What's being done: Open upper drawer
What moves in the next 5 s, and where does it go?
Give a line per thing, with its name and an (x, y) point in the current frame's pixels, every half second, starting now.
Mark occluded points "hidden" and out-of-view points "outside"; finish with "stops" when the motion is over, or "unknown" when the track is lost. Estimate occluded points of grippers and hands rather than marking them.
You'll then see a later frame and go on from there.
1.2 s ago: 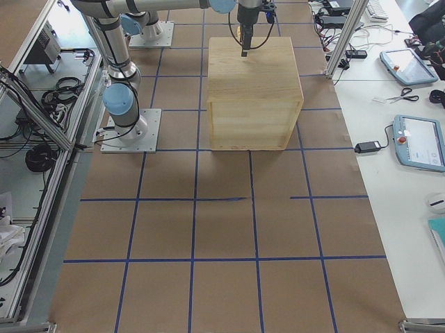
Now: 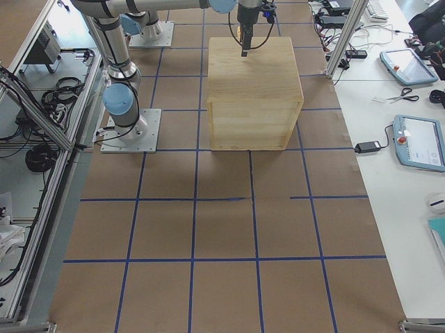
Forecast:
light wooden drawer: hidden hidden hidden hidden hidden (251, 63) (251, 61) (251, 59) (251, 58) (250, 56) (250, 54)

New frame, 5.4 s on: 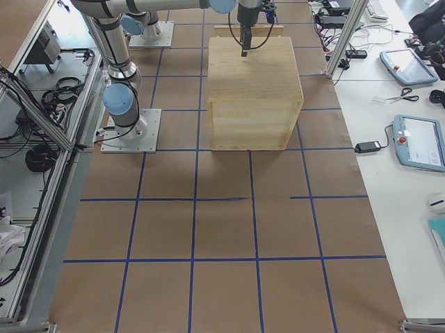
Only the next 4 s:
light wooden drawer: (250, 52) (250, 50) (250, 49) (250, 46) (250, 44) stops

